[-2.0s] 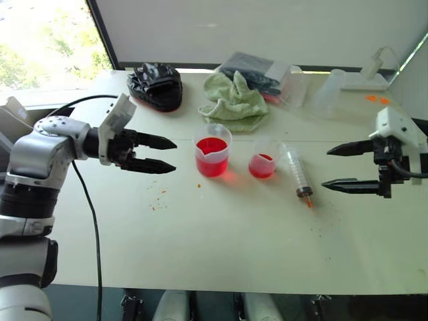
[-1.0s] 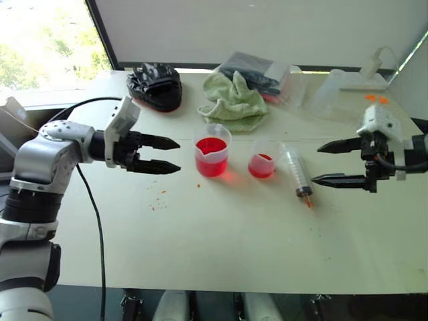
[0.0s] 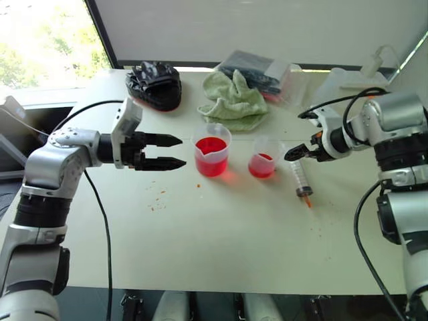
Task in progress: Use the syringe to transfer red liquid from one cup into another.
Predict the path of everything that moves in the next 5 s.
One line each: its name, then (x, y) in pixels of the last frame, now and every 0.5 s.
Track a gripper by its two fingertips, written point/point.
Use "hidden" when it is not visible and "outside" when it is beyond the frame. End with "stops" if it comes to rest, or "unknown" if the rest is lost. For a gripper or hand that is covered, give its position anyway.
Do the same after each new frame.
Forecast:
clear syringe with orange tip: (298, 173) (298, 173) (298, 173) (299, 173) (303, 155) (304, 68) (251, 62) (197, 89) (189, 104) (202, 123) (201, 120)
left gripper: (183, 142)/(187, 163) (181, 142)/(186, 163) (181, 140)/(186, 162) (180, 143)/(186, 164) (180, 138)/(185, 160) (178, 119)/(183, 140) (166, 102)/(171, 123) (149, 82)/(156, 102) (146, 77)/(154, 98) (159, 80)/(166, 101) (173, 83)/(179, 100)
right gripper: (291, 153)/(284, 159) (293, 160)/(280, 167) (295, 163)/(279, 172) (300, 165)/(284, 173) (304, 149)/(290, 155) (304, 65)/(290, 69) (254, 59)/(237, 63) (204, 84)/(183, 94) (197, 99)/(175, 108) (209, 120)/(191, 129) (208, 117)/(189, 126)

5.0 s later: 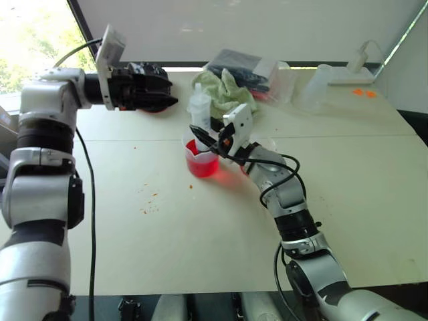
clear syringe with orange tip: (201, 120) (199, 124) (198, 127) (199, 128) (203, 128) (200, 122) (196, 119) (192, 121) (189, 123) (185, 125) (183, 121)
left gripper: (173, 83)/(179, 100) (185, 82)/(191, 97) (193, 86)/(198, 100) (201, 91)/(204, 102) (205, 96)/(207, 100) (201, 90)/(203, 92) (199, 82)/(201, 84) (194, 80)/(196, 86) (189, 80)/(193, 89) (185, 79)/(189, 92) (160, 74)/(166, 88)
right gripper: (208, 117)/(189, 126) (206, 121)/(187, 130) (205, 123)/(186, 133) (205, 124)/(187, 135) (209, 124)/(191, 134) (207, 119)/(189, 128) (203, 117)/(184, 125) (199, 120)/(181, 128) (196, 123)/(178, 132) (193, 126)/(175, 136) (191, 123)/(173, 133)

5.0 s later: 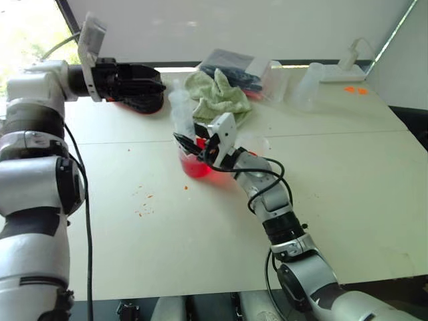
clear syringe with orange tip: (183, 121) (193, 106) (221, 81) (251, 69) (276, 68) (269, 95) (267, 100) (268, 98) (268, 100) (267, 104) (266, 110)
left gripper: (160, 74)/(166, 88) (148, 81)/(154, 96) (161, 81)/(166, 96) (176, 81)/(181, 95) (196, 78)/(200, 93) (237, 50)/(246, 67) (264, 43)/(274, 60) (274, 51)/(280, 69) (279, 60)/(285, 73) (283, 69)/(287, 74) (280, 80)/(283, 84)
right gripper: (191, 123)/(173, 133) (201, 109)/(183, 118) (229, 86)/(207, 94) (259, 74)/(235, 81) (284, 73)/(257, 80) (276, 99)/(252, 104) (274, 104)/(251, 109) (276, 103)/(251, 107) (275, 104)/(251, 108) (274, 107)/(250, 110) (274, 110)/(250, 114)

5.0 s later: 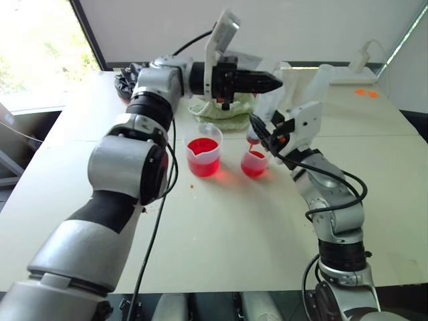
clear syringe with orange tip: (266, 110) (267, 115) (267, 114) (273, 112) (276, 99) (278, 102) (291, 105) (299, 133) (307, 160) (303, 162) (298, 163)
left gripper: (280, 80)/(283, 84) (278, 84)/(281, 88) (278, 84)/(281, 87) (276, 83)/(278, 88) (268, 78)/(271, 95) (197, 72)/(201, 87) (189, 99)/(194, 117) (189, 122)/(196, 142) (189, 144)/(199, 167) (185, 142)/(193, 166) (179, 142)/(187, 165)
right gripper: (274, 110)/(250, 114) (276, 114)/(252, 118) (276, 113)/(252, 117) (281, 110)/(257, 115) (285, 99)/(258, 103) (288, 100)/(261, 104) (299, 102)/(275, 107) (304, 127)/(285, 133) (310, 151)/(296, 158) (309, 144)/(295, 156) (308, 136)/(294, 154)

